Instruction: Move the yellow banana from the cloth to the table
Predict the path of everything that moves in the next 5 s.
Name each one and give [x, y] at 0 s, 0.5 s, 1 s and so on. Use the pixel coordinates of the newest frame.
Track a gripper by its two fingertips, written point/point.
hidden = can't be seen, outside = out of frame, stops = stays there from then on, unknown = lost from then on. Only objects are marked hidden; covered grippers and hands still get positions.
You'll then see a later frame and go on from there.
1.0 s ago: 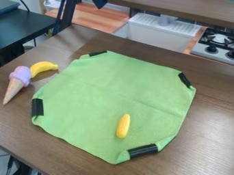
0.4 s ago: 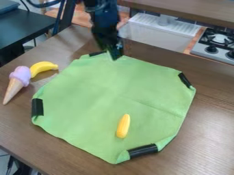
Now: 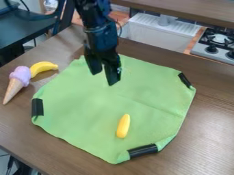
yellow toy corn cob: [123, 126] [123, 126] [123, 126] [123, 126] [122, 126] [124, 125] [155, 120] [191, 113] [209, 107] [215, 105] [217, 105]
black robot gripper: [94, 75]/[110, 86] [92, 100]/[115, 112] [100, 112]/[128, 122] [103, 119]/[132, 129] [111, 126]/[130, 132] [117, 128]/[130, 132] [148, 123]/[162, 127] [183, 117]/[198, 120] [201, 110]/[216, 113] [207, 106]/[224, 109] [208, 101]/[229, 106]

